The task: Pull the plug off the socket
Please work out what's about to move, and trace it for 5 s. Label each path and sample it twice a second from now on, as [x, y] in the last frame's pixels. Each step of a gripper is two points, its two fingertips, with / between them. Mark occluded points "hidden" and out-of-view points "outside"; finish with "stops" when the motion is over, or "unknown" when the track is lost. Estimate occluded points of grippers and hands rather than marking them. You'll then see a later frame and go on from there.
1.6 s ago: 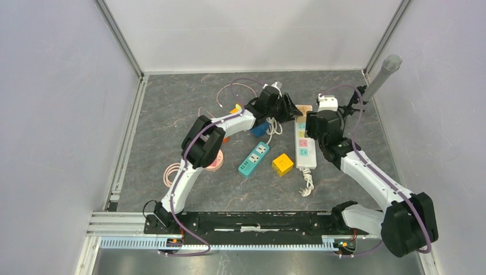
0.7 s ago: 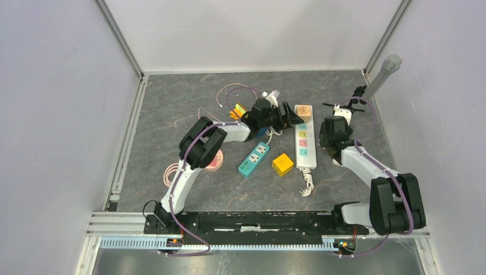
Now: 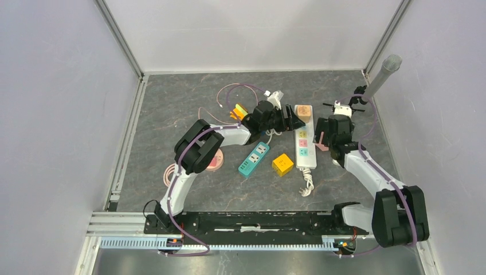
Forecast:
robot's left gripper: [294, 124]/[305, 124] [291, 124]/[300, 123] [286, 123]/[293, 122] [284, 124]/[292, 122] [286, 128]/[294, 126] [291, 136]/[297, 134] [293, 137]/[296, 136] stops
robot's right gripper: [319, 135]/[339, 138] [309, 124]/[328, 125] [295, 111]/[315, 112] [296, 114]/[310, 114] [292, 115]/[305, 116] [292, 117]/[304, 118] [293, 119]/[306, 120] stops

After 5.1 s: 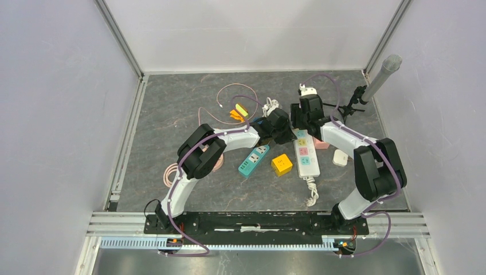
tan cube adapter: hidden hidden hidden hidden hidden hidden [295, 104] hidden hidden hidden [318, 122]
robot's left gripper: [295, 139]/[296, 138] [295, 139]/[296, 138] [295, 139]/[296, 139] [295, 139]/[296, 139] [295, 139]/[296, 139] [295, 139]/[296, 138] [296, 139]/[297, 138] [293, 142]/[300, 139] [295, 144]/[305, 141] [295, 142]/[306, 140] [291, 126]/[305, 128]
robot's right gripper: [293, 122]/[305, 121] [293, 122]/[305, 121] [293, 122]/[306, 121] [292, 122]/[305, 120] [292, 121]/[304, 120] [293, 121]/[305, 119] [292, 107]/[304, 106] [307, 106]/[321, 106] [319, 117]/[333, 117] [315, 120]/[331, 118] [307, 113]/[326, 113]

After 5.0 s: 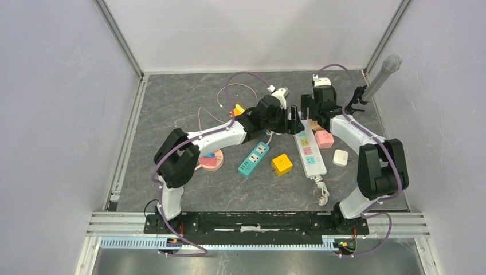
round pink socket: [212, 160] [212, 160] [212, 160] [212, 160] [212, 160] [218, 157] stops
flat blue plug adapter: [206, 154] [206, 154] [206, 154] [206, 154] [206, 151] [213, 146] [219, 143] [220, 143] [218, 144] stops
robot's left gripper: [289, 126]/[304, 128] [241, 117]/[261, 115] [190, 114]/[212, 107] [178, 114]/[200, 106] [171, 119]/[190, 108] [178, 126]/[196, 116] [196, 148]/[209, 140] [206, 154]/[214, 147] [208, 154]/[213, 149] [208, 153]/[212, 148] [205, 161]/[209, 157]
robot's right gripper: [307, 113]/[326, 112] [286, 116]/[302, 113] [242, 133]/[253, 122] [208, 163]/[213, 147] [206, 154]/[208, 149] [214, 146]/[215, 144] [223, 140]/[225, 138] [220, 143]/[222, 141] [218, 144]/[221, 143] stops

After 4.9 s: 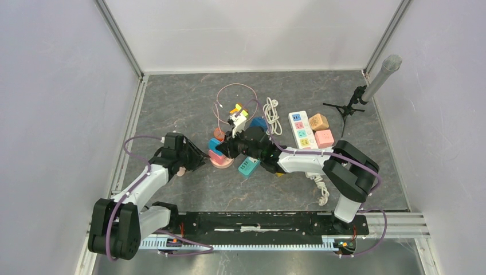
flat blue plug adapter: [216, 147] [216, 148] [215, 149] [214, 149] [215, 148] [214, 146] [211, 142] [208, 134] [234, 151] [253, 176] [256, 181]
robot's left gripper: [205, 161]/[209, 157] [204, 156]/[208, 151] [202, 155]/[206, 151] [203, 157]/[206, 153] [205, 157]/[208, 152] [204, 156]/[207, 151] [205, 154]/[208, 150] [205, 154]/[209, 150] [203, 152]/[211, 144] [200, 150]/[210, 142] [197, 152]/[209, 143]
robot's right gripper: [217, 146]/[219, 145] [217, 147]/[219, 146] [215, 149]/[218, 148] [216, 148]/[218, 148] [217, 148]/[219, 147] [214, 146]/[216, 145] [214, 146]/[216, 144] [210, 133]/[212, 131] [236, 138]/[239, 137] [252, 176]/[254, 174] [257, 182]/[266, 173]

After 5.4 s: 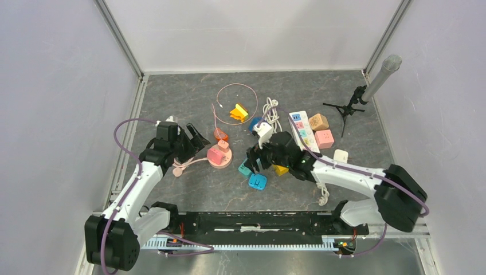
robot's left gripper: [195, 153]/[209, 143] [196, 154]/[209, 144] [198, 157]/[211, 147] [201, 162]/[213, 151] [205, 161]/[218, 149] [208, 163]/[221, 153] [209, 164]/[223, 154] [204, 159]/[219, 149] [204, 169]/[218, 160] [209, 166]/[221, 158] [212, 166]/[222, 158]
robot's right gripper: [245, 163]/[257, 152] [223, 148]/[235, 137] [219, 147]/[227, 139] [221, 144]/[223, 142] [224, 148]/[228, 145] stops

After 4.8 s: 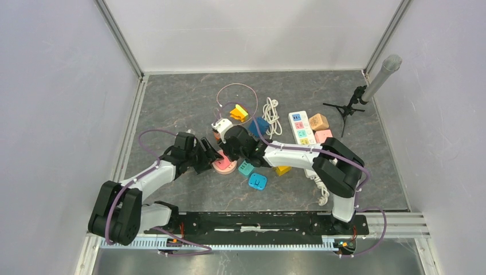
robot's left gripper: [211, 166]/[222, 158] [213, 165]/[223, 158] [214, 165]/[223, 158] [215, 164]/[222, 158] [215, 164]/[223, 158] [211, 166]/[221, 158] [208, 156]/[222, 145] [201, 151]/[216, 141] [205, 160]/[221, 151] [211, 163]/[229, 154] [216, 160]/[233, 152]
robot's right gripper: [225, 152]/[229, 148] [227, 151]/[231, 148] [228, 150]/[231, 147] [228, 150]/[231, 147] [230, 147]/[233, 144] [232, 132]/[236, 129] [238, 138]/[246, 134] [233, 134]/[248, 125] [239, 141]/[245, 138] [240, 149]/[244, 148] [245, 150]/[249, 149]

